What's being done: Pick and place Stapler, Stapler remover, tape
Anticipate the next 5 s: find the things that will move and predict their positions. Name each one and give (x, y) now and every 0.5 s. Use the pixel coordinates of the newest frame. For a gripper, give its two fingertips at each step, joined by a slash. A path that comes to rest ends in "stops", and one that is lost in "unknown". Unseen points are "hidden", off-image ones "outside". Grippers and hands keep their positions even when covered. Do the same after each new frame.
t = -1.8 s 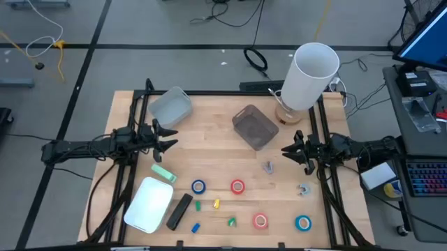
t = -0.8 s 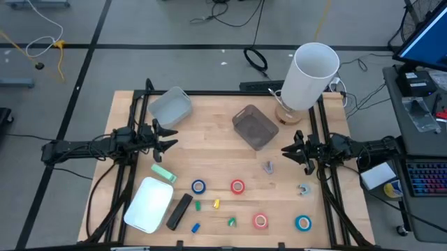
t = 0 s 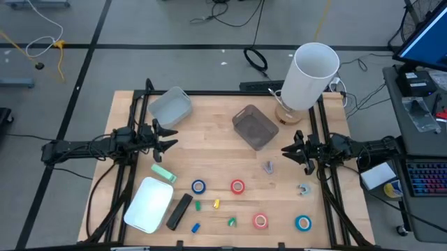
robot's left gripper: (178, 133)/(179, 141) (178, 133)/(179, 141) (178, 136)/(176, 143) (189, 160)/(189, 167) (190, 200)/(193, 206) (199, 205)/(202, 209) (192, 207)/(198, 210) (190, 210)/(197, 216) (185, 198)/(192, 204) (185, 197)/(192, 203) (181, 198)/(188, 204)

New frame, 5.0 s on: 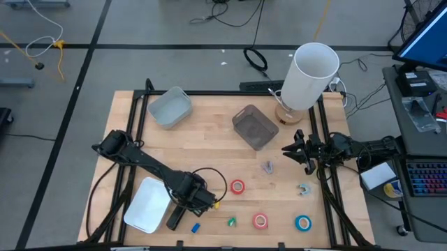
black stapler: (180, 212) (178, 211) (180, 212) (180, 213) (180, 212) (180, 212) (184, 214) (198, 206) (212, 192) (212, 188) (212, 187)
robot's left gripper: (181, 198)/(188, 204) (179, 201)/(185, 207) (179, 203)/(185, 209) (176, 206)/(182, 213) (177, 207)/(183, 213) (178, 207)/(182, 212) (181, 208)/(186, 213) (199, 199)/(204, 203) (211, 186)/(216, 190) stops
robot's right gripper: (283, 153)/(282, 150) (283, 153)/(282, 150) (283, 153)/(282, 150) (283, 153)/(282, 150) (283, 153)/(282, 150) (283, 153)/(282, 150) (285, 151)/(284, 148) (284, 150)/(283, 147) (265, 161)/(264, 158) (246, 170)/(243, 163) (236, 176)/(231, 163)

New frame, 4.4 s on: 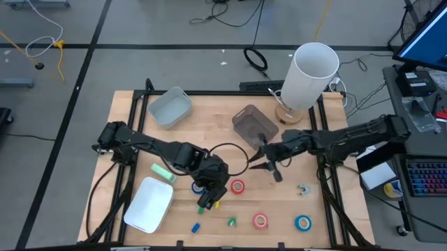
robot's right gripper: (248, 169)/(246, 163) (237, 176)/(232, 164) (232, 174)/(226, 162) (226, 175)/(220, 164) (225, 177)/(219, 167) (227, 181)/(220, 171) (222, 181)/(216, 171) (221, 179)/(216, 169) (221, 183)/(216, 172) stops

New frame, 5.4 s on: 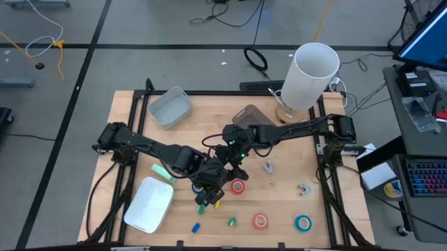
black stapler: (210, 186) (210, 185) (210, 185) (210, 185) (210, 183) (214, 175) (223, 156) (243, 130) (261, 110) (263, 119) (263, 119)
robot's left gripper: (212, 180)/(216, 185) (213, 179)/(217, 184) (213, 179)/(217, 183) (213, 179)/(217, 183) (210, 177)/(218, 188) (207, 175)/(216, 189) (193, 156)/(205, 169) (186, 158)/(199, 170) (188, 161)/(202, 172) (190, 160)/(204, 170) (196, 159)/(209, 170)
robot's right gripper: (222, 187)/(216, 177) (223, 187)/(216, 177) (221, 186)/(215, 177) (220, 185)/(216, 180) (219, 184)/(216, 179) (221, 178)/(218, 173) (227, 157)/(226, 151) (245, 122)/(247, 116) (263, 116)/(267, 111) (264, 122)/(269, 119) (263, 122)/(267, 119)

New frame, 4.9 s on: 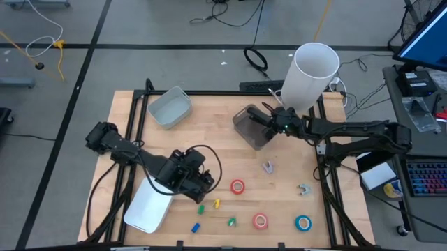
robot's left gripper: (196, 159)/(209, 170) (196, 159)/(209, 170) (196, 159)/(209, 170) (195, 163)/(208, 175) (194, 169)/(205, 182) (162, 154)/(169, 169) (147, 151)/(151, 166) (159, 153)/(158, 169) (155, 158)/(153, 173) (160, 160)/(155, 175) (159, 159)/(154, 174)
robot's right gripper: (264, 122)/(268, 118) (260, 124)/(265, 121) (260, 126)/(265, 122) (259, 124)/(263, 121) (268, 128)/(268, 127) (271, 130)/(271, 130) stops

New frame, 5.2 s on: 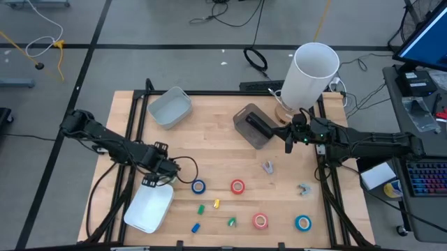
robot's left gripper: (159, 159)/(155, 174) (159, 160)/(154, 175) (159, 167)/(156, 175) (158, 167)/(158, 168) (158, 165)/(158, 167) (160, 161)/(161, 171) (174, 160)/(174, 171) (173, 171)/(172, 181) (170, 170)/(169, 181) (164, 170)/(163, 180) (164, 169)/(163, 174)

